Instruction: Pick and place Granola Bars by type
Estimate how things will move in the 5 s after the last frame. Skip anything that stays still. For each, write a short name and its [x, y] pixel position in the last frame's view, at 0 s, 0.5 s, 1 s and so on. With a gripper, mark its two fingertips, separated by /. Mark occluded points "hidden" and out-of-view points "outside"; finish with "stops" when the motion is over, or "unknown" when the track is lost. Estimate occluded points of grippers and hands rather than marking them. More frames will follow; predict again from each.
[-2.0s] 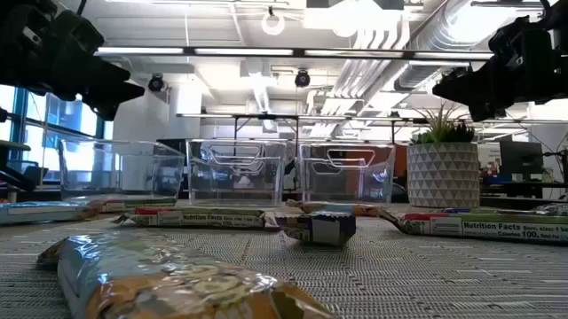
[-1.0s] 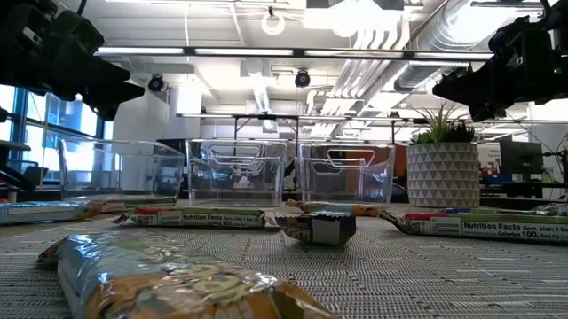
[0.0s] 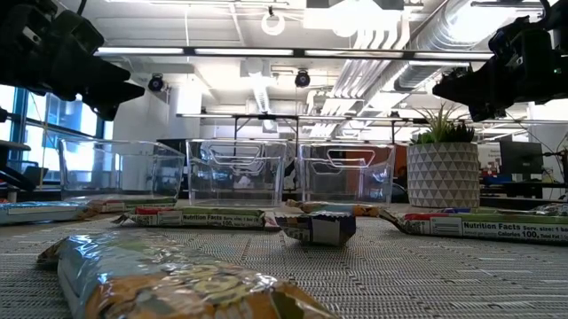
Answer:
robot's left gripper: [140, 93]/[126, 79] [141, 93]/[128, 79] [146, 94]/[136, 82] [153, 97]/[151, 87] [138, 90]/[139, 79] [130, 158]/[131, 152] [138, 183]/[138, 180] [139, 161]/[140, 160] [125, 150]/[141, 143] [120, 185]/[132, 184] [129, 197]/[141, 198]
robot's right gripper: [435, 90]/[435, 90] [435, 90]/[435, 90] [435, 90]/[435, 90] [434, 83]/[434, 83] [445, 27]/[445, 27] [448, 31]/[448, 31] [442, 40]/[442, 40] [438, 52]/[438, 52] [433, 72]/[433, 72] stops

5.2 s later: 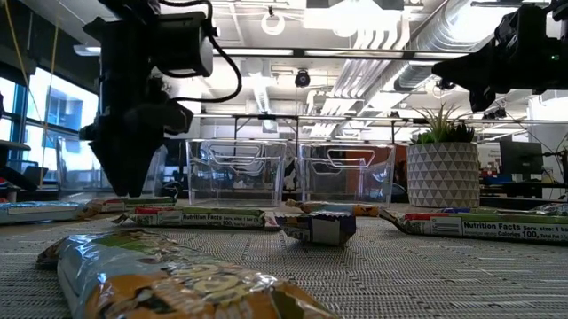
red, blue and green granola bar: [133, 205] [133, 205] [131, 202] [134, 198] [142, 142] [141, 89] [113, 104] [124, 144] [111, 167] [110, 190] [111, 195]
robot's left gripper: [124, 195]/[136, 196] [109, 171]/[130, 172] [109, 202]/[129, 210] [117, 209]/[128, 214] [127, 161]/[129, 162] [139, 91]/[142, 92] [101, 113]/[104, 114] [127, 150]/[130, 151] [109, 172]/[114, 174] [117, 165]/[125, 167] [122, 91]/[130, 87]
robot's right gripper: [434, 68]/[434, 68] [435, 58]/[435, 58] [435, 58]/[435, 58] [435, 58]/[435, 58] [435, 58]/[435, 58] [435, 56]/[435, 56] [435, 50]/[435, 50] [437, 42]/[437, 42] [436, 44]/[436, 44] [436, 44]/[436, 44] [439, 30]/[439, 30]

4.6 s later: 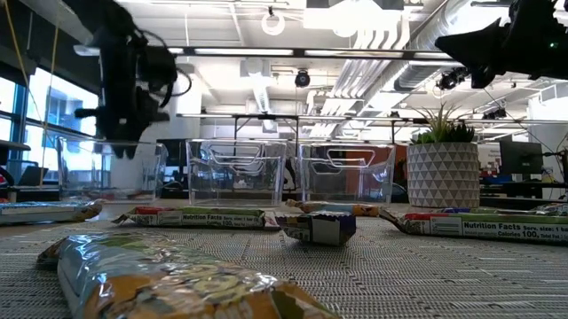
red, blue and green granola bar: hidden hidden hidden hidden hidden hidden hidden hidden [11, 197] [30, 178] [90, 122]
robot's left gripper: [124, 154]/[133, 155] [109, 82]/[118, 77] [56, 100]/[70, 91] outside outside outside outside outside outside outside [88, 110]/[92, 111]
robot's right gripper: [437, 40]/[437, 40] [436, 35]/[436, 35] [419, 56]/[419, 56] [418, 59]/[418, 59] [418, 59]/[418, 59] [417, 64]/[417, 64] [417, 69]/[417, 69] [417, 69]/[417, 69] [416, 70]/[416, 70] [416, 70]/[416, 70] [417, 65]/[417, 65]

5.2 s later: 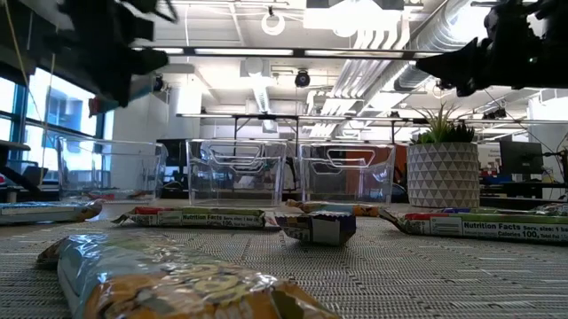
red, blue and green granola bar: [122, 94] [119, 130] [115, 189] [118, 193] stops
robot's left gripper: [124, 107]/[127, 108] [122, 133]/[126, 135] [135, 160]/[146, 163] [158, 148]/[168, 151] [185, 127]/[194, 128] [208, 112]/[216, 109] stops
robot's right gripper: [417, 64]/[417, 64] [417, 64]/[417, 64] [417, 58]/[417, 58] [424, 27]/[424, 27] outside [386, 43]/[386, 43] [376, 45]/[376, 45] [385, 62]/[385, 62] [393, 71]/[393, 71] [401, 70]/[401, 70] [431, 87]/[425, 94]

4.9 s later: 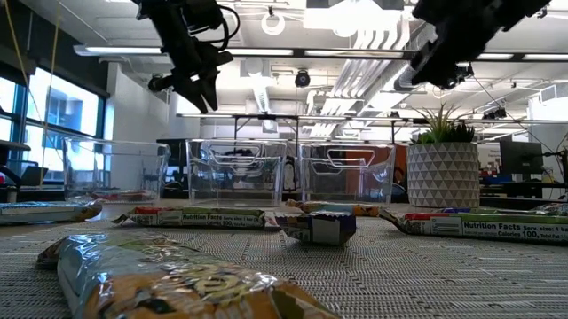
granola bar with pale-backed wrapper: [552, 211] [552, 211] [552, 211] [552, 211] [552, 211] [552, 211] [552, 211] [546, 198] [537, 178] [397, 97] [288, 98]
robot's right gripper: [417, 78]/[412, 83] [497, 115]/[490, 125] [554, 164]/[554, 164] outside outside outside outside outside [555, 198]/[558, 196] [388, 100]/[390, 106] [277, 96]/[280, 98]

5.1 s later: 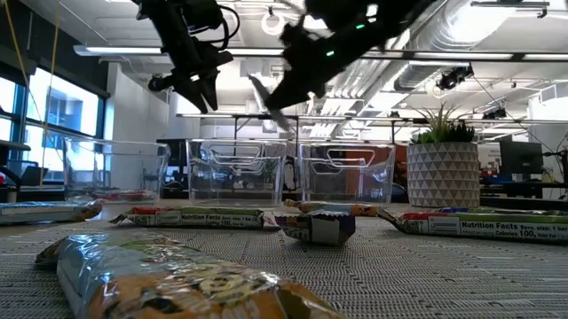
granola bar with pale-backed wrapper: [269, 103] [259, 121] [248, 140] [247, 148] [240, 186] [238, 196] stops
robot's right gripper: [265, 105]/[269, 106] [245, 150]/[249, 150] [243, 148]/[247, 147] [246, 147]/[251, 146] [238, 143]/[246, 141] [286, 87]/[286, 89] [328, 162]/[330, 164] [349, 197]/[351, 195] [348, 195]/[350, 195] [345, 199]/[347, 198] [338, 212]/[342, 210]

